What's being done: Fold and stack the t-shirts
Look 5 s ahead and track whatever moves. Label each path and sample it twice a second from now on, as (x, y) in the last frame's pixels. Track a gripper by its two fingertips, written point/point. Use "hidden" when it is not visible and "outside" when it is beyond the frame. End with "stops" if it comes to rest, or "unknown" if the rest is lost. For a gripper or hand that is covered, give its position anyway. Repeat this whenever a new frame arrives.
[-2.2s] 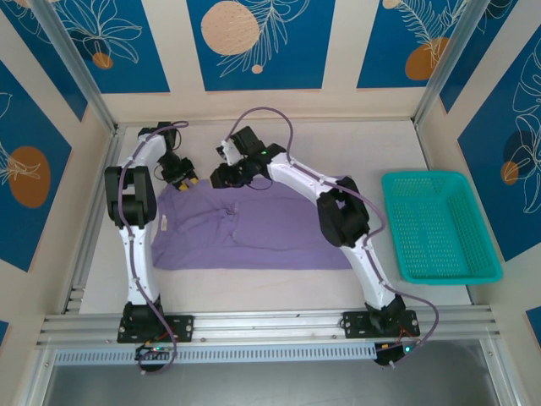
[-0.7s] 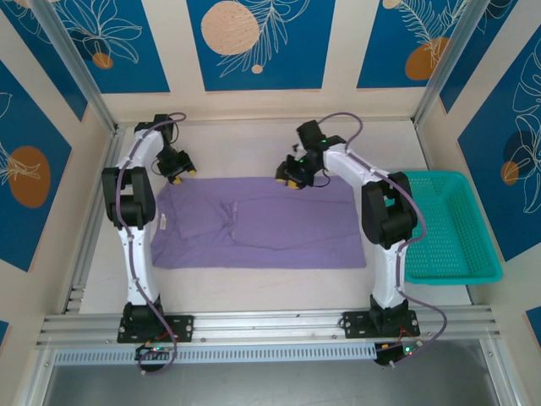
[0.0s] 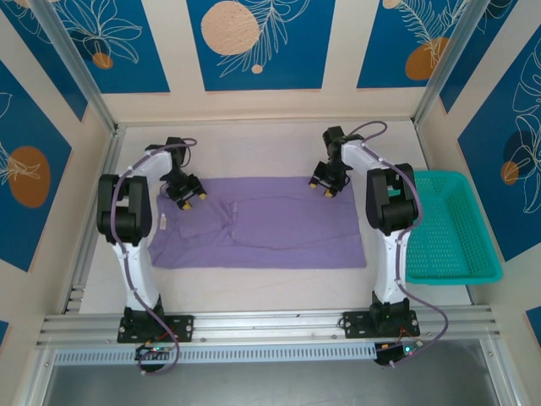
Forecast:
purple t-shirt: (258, 223) (255, 215) (264, 213) (264, 213) (264, 213) (262, 211) (260, 209) stops
robot's left gripper: (191, 206)/(202, 200) (203, 169)/(212, 163) (248, 150)/(261, 138) (194, 141)/(206, 132) (205, 173)/(211, 169) (227, 152)/(233, 148) (223, 147)/(237, 131) (201, 172)/(217, 160) (202, 275)/(213, 268) (205, 290)/(217, 284) (213, 284)/(213, 284)
robot's right gripper: (314, 187)/(325, 193) (312, 205)/(322, 211) (301, 236)/(314, 243) (279, 223)/(294, 225) (252, 258)/(262, 257) (230, 258)/(239, 260) (210, 239)/(228, 242) (295, 243)/(312, 249) (311, 273)/(325, 279) (311, 273)/(321, 278) (313, 276)/(313, 276)

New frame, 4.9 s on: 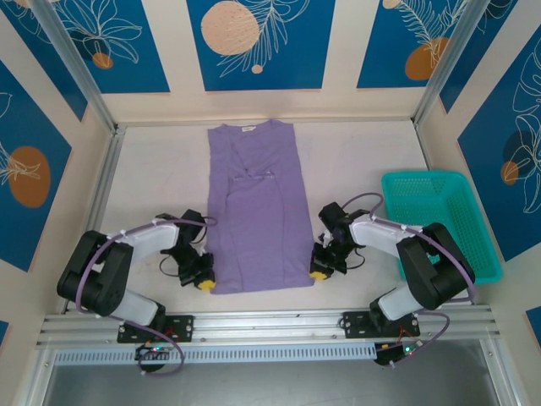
purple t-shirt: (260, 209) (259, 196) (257, 177) (257, 173) (257, 173) (256, 177) (255, 192) (254, 200) (254, 200) (256, 209) (259, 197)
robot's left gripper: (212, 287)/(212, 287) (223, 237)/(223, 237) (216, 187)/(216, 187) (215, 178)/(217, 175) (196, 167)/(203, 160) (222, 216)/(228, 212) (204, 240)/(216, 233) (191, 248)/(205, 235) (203, 252)/(209, 246) (202, 253)/(202, 253) (209, 225)/(209, 225)
robot's right gripper: (313, 276)/(314, 276) (311, 240)/(311, 240) (301, 178)/(302, 178) (299, 167)/(304, 172) (306, 170)/(314, 179) (290, 205)/(296, 210) (292, 233)/(302, 241) (299, 240)/(313, 250) (301, 248)/(307, 252) (306, 258)/(307, 258) (312, 231)/(312, 231)

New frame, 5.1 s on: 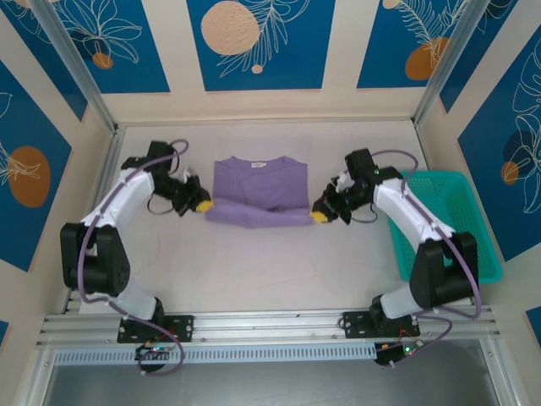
purple t-shirt: (260, 193) (260, 180) (260, 177) (260, 177) (252, 197) (235, 210) (222, 210) (214, 208) (204, 203) (201, 197) (192, 182)
robot's left gripper: (212, 206)/(212, 206) (223, 152)/(223, 151) (197, 154)/(207, 137) (251, 171)/(261, 164) (234, 215)/(245, 208) (205, 217)/(220, 202) (204, 190)/(211, 184) (186, 186)/(193, 175) (175, 172)/(196, 157) (188, 218)/(217, 213) (180, 193)/(207, 190)
robot's right gripper: (312, 216)/(312, 216) (305, 162)/(306, 162) (311, 147)/(320, 164) (277, 185)/(282, 191) (283, 217)/(287, 220) (284, 226)/(288, 230) (255, 175)/(259, 179) (257, 182)/(261, 186) (257, 160)/(270, 174) (292, 193)/(307, 206) (304, 195)/(319, 210)

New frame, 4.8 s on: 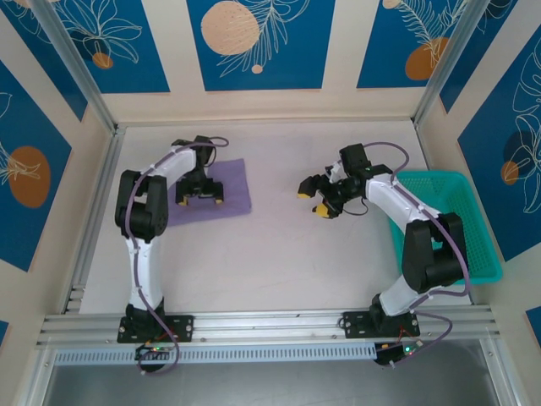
purple t-shirt: (200, 193) (178, 165) (174, 159) stops
robot's left gripper: (187, 205)/(215, 203) (170, 177)/(195, 175) (164, 166)/(190, 167) (138, 168)/(165, 159) (136, 200)/(164, 183) (118, 211)/(148, 196) (133, 204)/(162, 196) (151, 196)/(181, 194) (159, 195)/(189, 196) stops
robot's right gripper: (299, 195)/(314, 209) (308, 196)/(323, 212) (302, 186)/(318, 202) (299, 185)/(316, 199) (351, 164)/(379, 181) (383, 200)/(414, 210) (336, 190)/(365, 186) (341, 200)/(367, 196) (338, 197)/(364, 194) (340, 187)/(366, 185) (339, 187)/(365, 185)

